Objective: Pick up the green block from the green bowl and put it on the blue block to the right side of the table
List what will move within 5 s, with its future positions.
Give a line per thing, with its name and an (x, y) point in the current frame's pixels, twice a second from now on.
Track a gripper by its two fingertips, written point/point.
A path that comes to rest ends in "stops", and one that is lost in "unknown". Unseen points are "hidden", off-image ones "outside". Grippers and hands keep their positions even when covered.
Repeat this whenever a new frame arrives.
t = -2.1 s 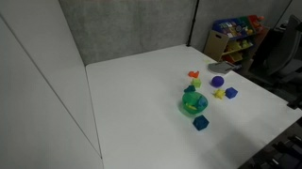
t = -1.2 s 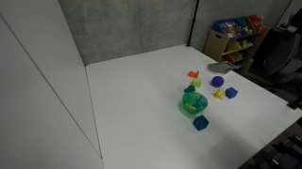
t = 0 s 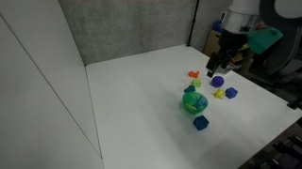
green block: (193, 98) (193, 98) (193, 98) (193, 98) (193, 98) (193, 98) (193, 98) (196, 95) (201, 87) (214, 82) (238, 80)
gripper: (224, 68)/(211, 76) (211, 80)/(199, 88) (207, 90)/(196, 97) (203, 91)/(192, 98) (200, 92)/(189, 99) (198, 95)/(190, 100) (193, 96)/(192, 97) (194, 94)/(194, 95) (199, 84)/(198, 84) (215, 78)/(214, 79) (239, 77)/(238, 77)

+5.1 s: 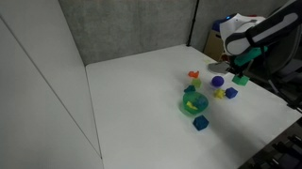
green block: (241, 80) (244, 81) (242, 84) (238, 84) (234, 84) (232, 85) (232, 86) (232, 86) (233, 87) stops
gripper: (242, 76)/(241, 77) (248, 77)/(247, 78) (243, 81)/(242, 81) (237, 82)/(236, 82) (235, 82)/(234, 82) (232, 83)/(232, 83) (233, 84)/(232, 84) (235, 84)/(234, 85) stops

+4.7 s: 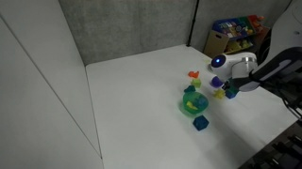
gripper: (235, 86)/(234, 86) (236, 85)/(235, 86) (236, 86)/(236, 86) (238, 83)/(232, 88) (236, 74)/(224, 83) (238, 69)/(224, 78) (242, 72)/(228, 79) (255, 71)/(239, 78) (268, 60)/(249, 67) (288, 50)/(269, 57) outside/(291, 52)

